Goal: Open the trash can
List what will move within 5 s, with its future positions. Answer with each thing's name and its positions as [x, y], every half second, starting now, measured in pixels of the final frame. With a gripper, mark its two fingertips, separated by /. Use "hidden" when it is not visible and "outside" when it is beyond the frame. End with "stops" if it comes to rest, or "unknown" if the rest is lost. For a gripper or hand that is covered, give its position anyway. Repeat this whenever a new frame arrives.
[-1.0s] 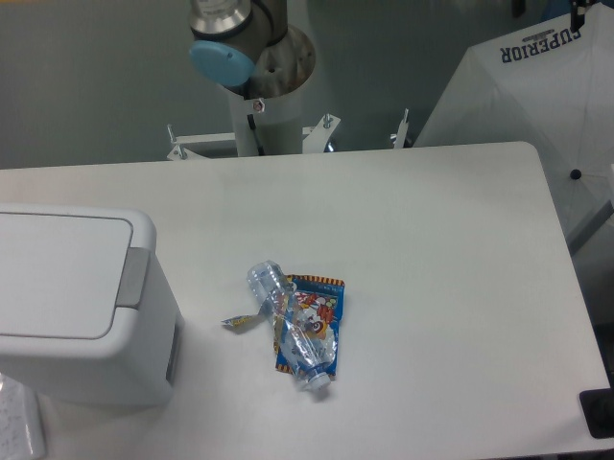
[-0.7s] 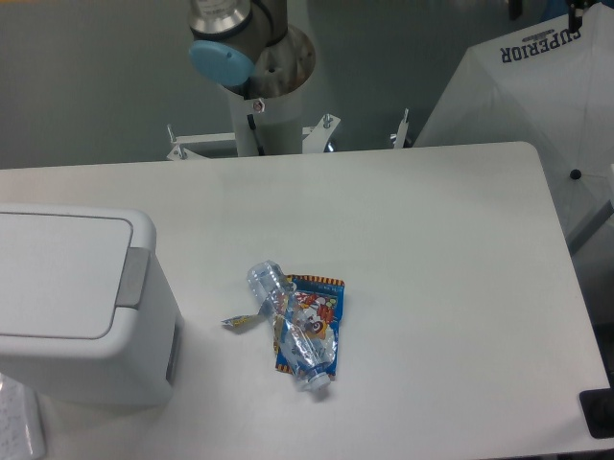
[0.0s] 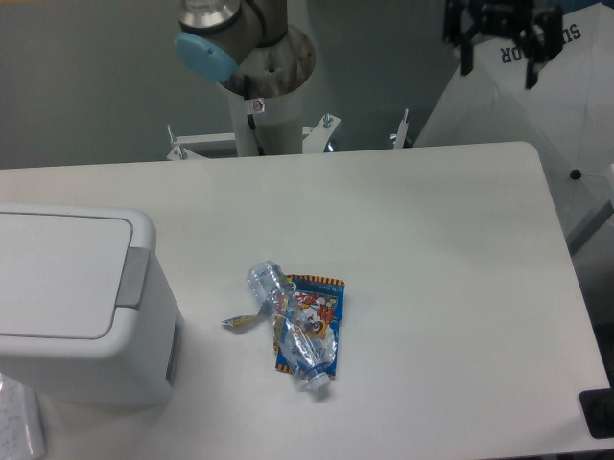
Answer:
gripper: [533, 82]/[472, 72] [478, 137]/[410, 127] [416, 180]/[344, 171] [338, 237]/[262, 233] [270, 285]/[192, 277] [234, 297]/[156, 286] [213, 302]/[136, 288] [205, 301]/[129, 287] stops

